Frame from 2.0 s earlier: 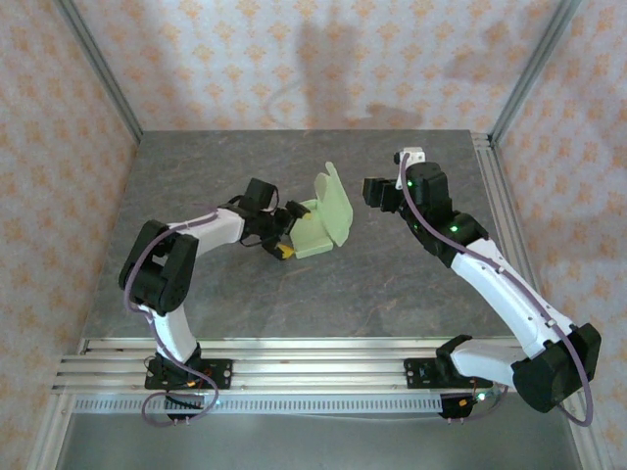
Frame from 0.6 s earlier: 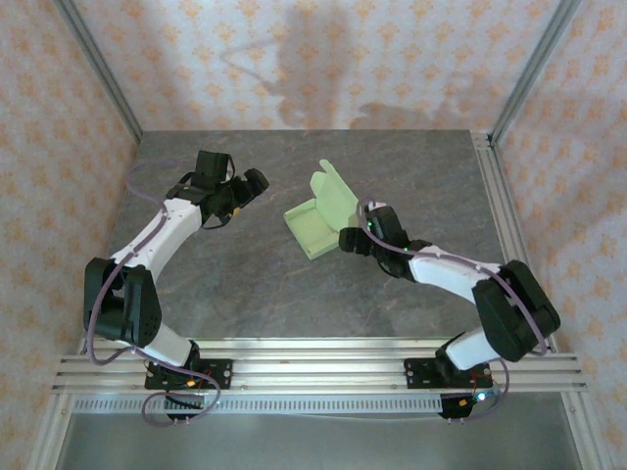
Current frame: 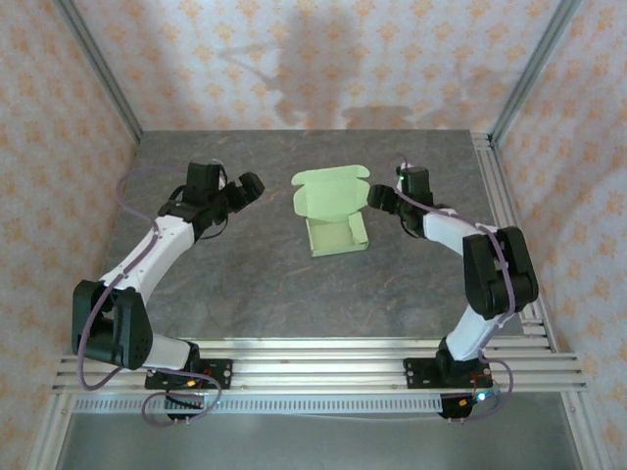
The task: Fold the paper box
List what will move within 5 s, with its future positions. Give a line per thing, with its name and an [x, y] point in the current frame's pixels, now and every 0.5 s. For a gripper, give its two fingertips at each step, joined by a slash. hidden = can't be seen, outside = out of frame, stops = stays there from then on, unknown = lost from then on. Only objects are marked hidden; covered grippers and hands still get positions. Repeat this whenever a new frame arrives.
light green paper box: [332, 209] [333, 210] [334, 210] [334, 210] [334, 209] [334, 209] [337, 197] [339, 181] [336, 173] stops
robot's left gripper: [232, 205]/[258, 186] [243, 188]/[273, 180] [246, 195]/[276, 186] [244, 195]/[274, 186] [238, 203]/[267, 191] [238, 207]/[267, 196] [231, 218]/[258, 200] [258, 219]/[278, 203] [306, 196]/[321, 185] [320, 200]/[335, 189] [324, 197]/[337, 183]
robot's right gripper: [373, 194]/[397, 199] [376, 183]/[398, 184] [359, 219]/[373, 220] [363, 229]/[367, 229] [360, 225]/[369, 223] [361, 225]/[365, 225] [365, 219]/[366, 219] [360, 191]/[362, 191] [351, 187]/[353, 187] [346, 184]/[348, 184] [344, 180]/[346, 179]

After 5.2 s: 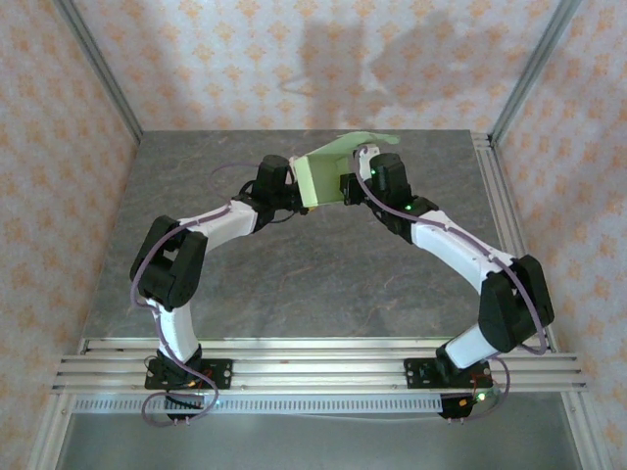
light green paper box: [334, 170] [332, 177] [330, 184] [329, 192] [330, 202] [330, 212] stops
robot's left gripper: [323, 196]/[336, 182] [325, 194]/[337, 178] [314, 200]/[327, 184] [273, 217]/[286, 200] [254, 213]/[270, 197] [251, 215]/[268, 199] [251, 216]/[269, 200] [253, 198]/[269, 192] [268, 178]/[283, 188] [282, 185]/[294, 196] [293, 188]/[302, 198]
robot's right gripper: [342, 179]/[345, 178] [343, 174]/[345, 174] [344, 183]/[345, 183] [355, 201]/[356, 201] [354, 232]/[354, 232] [356, 226]/[357, 226] [349, 220]/[362, 218] [350, 207]/[371, 204] [360, 199]/[381, 197] [358, 215]/[372, 216] [358, 222]/[371, 224]

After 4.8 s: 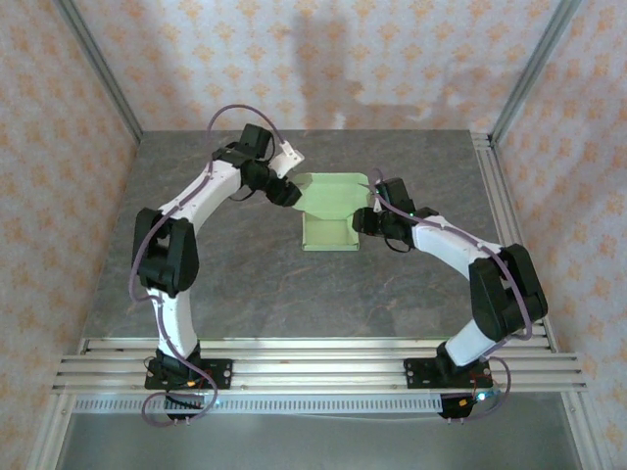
light green paper box: [331, 209] [331, 209] [336, 207] [335, 205] [332, 178] [344, 173] [336, 172] [336, 171] [335, 174] [333, 177] [331, 207]
robot's left gripper: [287, 186]/[298, 197] [292, 190]/[301, 199] [282, 191]/[295, 202] [228, 181]/[256, 183] [282, 199]/[298, 191] [319, 182]/[327, 176] [317, 179]/[325, 172] [320, 181]/[328, 174] [325, 181]/[332, 172] [295, 195]/[305, 183] [252, 202]/[268, 189]
robot's right gripper: [358, 221]/[371, 223] [358, 223]/[370, 225] [359, 225]/[359, 225] [361, 223]/[361, 223] [349, 192]/[349, 192] [342, 188]/[343, 188] [343, 184]/[344, 184] [342, 182]/[342, 182] [346, 180]/[346, 180] [351, 187]/[351, 187] [357, 223]/[357, 223]

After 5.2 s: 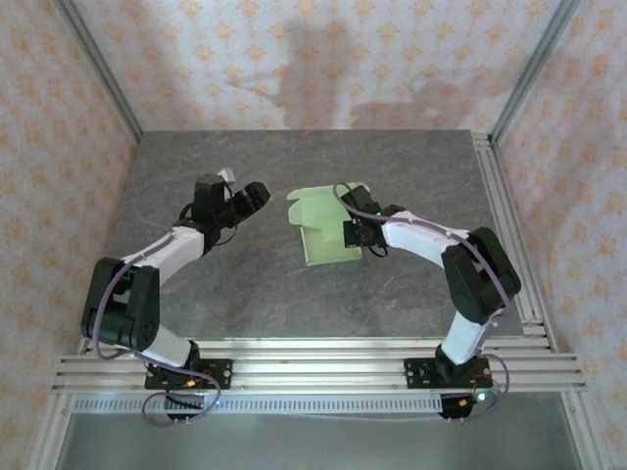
light green paper box: [330, 221] [332, 217] [334, 213] stops
robot's left gripper: [249, 204]/[266, 191] [242, 205]/[260, 192] [242, 206]/[260, 193] [242, 206]/[263, 194] [241, 197]/[265, 190] [240, 199]/[265, 192] [234, 200]/[260, 194] [234, 202]/[260, 197] [259, 185]/[282, 193] [290, 175]/[301, 187] [299, 184]/[304, 191]
robot's right gripper: [358, 235]/[358, 235] [357, 229]/[357, 229] [356, 239]/[364, 238] [351, 226]/[370, 224] [357, 234]/[367, 233] [363, 236]/[363, 236] [362, 235]/[363, 235] [355, 233]/[366, 232] [358, 214]/[379, 212] [354, 211]/[374, 207] [354, 213]/[374, 208]

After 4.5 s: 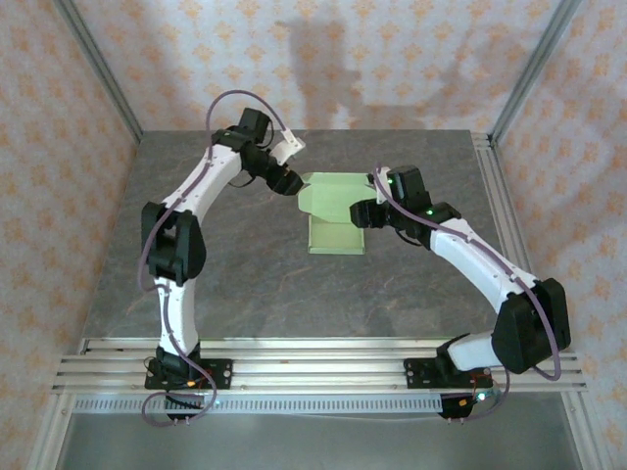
robot's left gripper: [291, 176]/[301, 187] [299, 184]/[304, 191] [305, 192]/[308, 195] [305, 191]/[308, 195] [303, 193]/[306, 197] [303, 195]/[305, 197] [303, 196]/[304, 197] [303, 197]/[303, 197] stops
robot's right gripper: [354, 211]/[374, 207] [354, 213]/[374, 208] [354, 213]/[373, 209] [353, 213]/[373, 209] [353, 213]/[372, 209] [353, 214]/[372, 210] [352, 215]/[371, 211] [361, 209]/[380, 206] [374, 194]/[388, 183] [370, 195]/[376, 186] [367, 199]/[370, 194]

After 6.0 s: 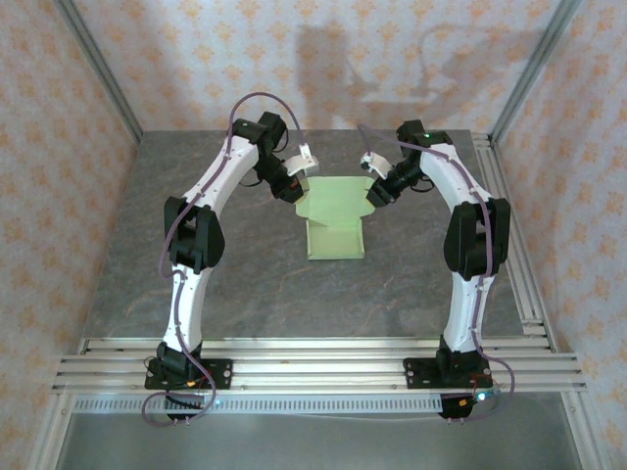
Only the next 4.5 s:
light green paper box: [335, 214] [334, 215] [333, 216] [333, 216] [333, 215] [335, 208] [337, 202] [341, 192] [341, 197] [337, 211]
robot's left gripper: [301, 200]/[301, 200] [299, 200]/[299, 200] [299, 201]/[299, 201] [299, 201]/[299, 202] [299, 201]/[299, 202] [301, 193]/[301, 193] [307, 187]/[307, 187] [310, 186]/[311, 186] [314, 191]/[314, 191] [300, 204]/[300, 204]
robot's right gripper: [368, 203]/[371, 198] [368, 201]/[370, 198] [367, 199]/[369, 196] [367, 200]/[369, 197] [368, 200]/[368, 200] [366, 200]/[366, 200] [370, 190]/[370, 190] [361, 186]/[381, 184] [372, 203]/[390, 204] [362, 217]/[374, 216]

